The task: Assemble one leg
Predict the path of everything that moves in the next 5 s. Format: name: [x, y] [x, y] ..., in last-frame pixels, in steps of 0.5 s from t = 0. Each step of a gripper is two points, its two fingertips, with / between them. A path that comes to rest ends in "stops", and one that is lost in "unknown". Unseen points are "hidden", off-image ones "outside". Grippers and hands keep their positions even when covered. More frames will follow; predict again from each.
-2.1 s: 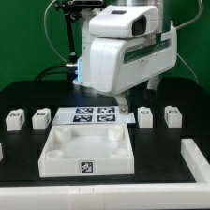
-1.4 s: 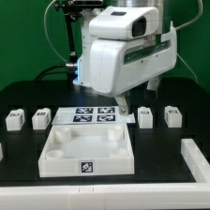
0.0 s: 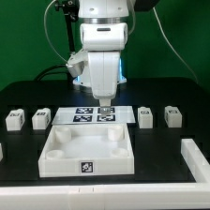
white square tabletop: [88, 150] [88, 150] [88, 149] [99, 153] [114, 158] [129, 163] [136, 164] [141, 164] [144, 165] stops
gripper: [105, 112]/[105, 100] [92, 130]/[93, 119] [92, 134]/[92, 125] [92, 130]/[92, 129] [92, 130]/[92, 129] [122, 144]/[121, 143] [142, 147]/[141, 146] [142, 151]/[140, 143] [143, 156]/[138, 139] [143, 150]/[139, 134] [169, 118]/[182, 107]

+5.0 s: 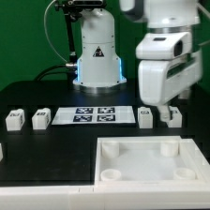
white table leg: [173, 116] [173, 116] [173, 116] [173, 116] [173, 116] [174, 116] [176, 116] [178, 116] [173, 105] [164, 87] [162, 86]
gripper: [169, 118]/[182, 107] [178, 115]/[202, 106] [162, 110]/[190, 105] [165, 109]/[193, 105] [163, 109]/[190, 106] [168, 115]/[195, 114] [170, 116]/[189, 115] [174, 115]/[186, 115] [169, 106]/[181, 105] [162, 90]/[176, 88] [155, 83]/[172, 80]

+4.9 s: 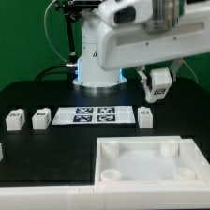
white table leg: [159, 85] [167, 91] [170, 103] [181, 123] [192, 143] [189, 148] [186, 152] [186, 153] stops
gripper: [151, 85]/[167, 81] [160, 83]/[178, 80] [164, 93]/[183, 90] [182, 131]/[201, 127] [183, 136]/[202, 132] [177, 142]/[195, 138] [177, 146]/[195, 143] [166, 149]/[206, 142] [165, 145]/[206, 137] [151, 142]/[196, 133] [165, 146]/[208, 134]

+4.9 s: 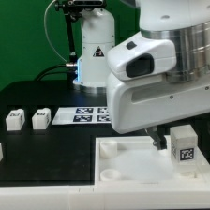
gripper: [165, 148]/[208, 136] [172, 148]/[207, 139] [175, 146]/[197, 148] [184, 141]/[198, 148] [178, 140]/[204, 151] [167, 144]/outside [167, 149]/[208, 140] [177, 145]/[198, 145] [179, 145]/[192, 152] [182, 142]/[198, 156] [168, 146]/[208, 151]

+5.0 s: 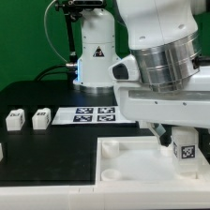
gripper: [168, 146]/[208, 151] [160, 149]/[205, 145] [172, 148]/[192, 146] [171, 149]/[190, 151] [170, 148]/[189, 151] [172, 147]/[185, 153] [177, 145]/[181, 153] [169, 141]/[199, 152] [162, 146]/[205, 146] [170, 147]/[195, 145] [174, 147]/[194, 147]

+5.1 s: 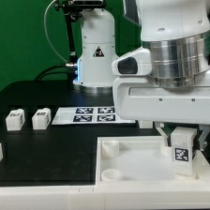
white table leg: [183, 154] [182, 154] [183, 154] [184, 155] [187, 155] stops
gripper: [175, 146]/[195, 148] [175, 147]/[193, 149] [180, 145]/[193, 151] [194, 145]/[198, 153] [172, 145]/[203, 156] [164, 146]/[208, 147] [173, 145]/[203, 147] [182, 143]/[196, 150] [190, 142]/[193, 153] [173, 142]/[202, 155] [164, 147]/[208, 150]

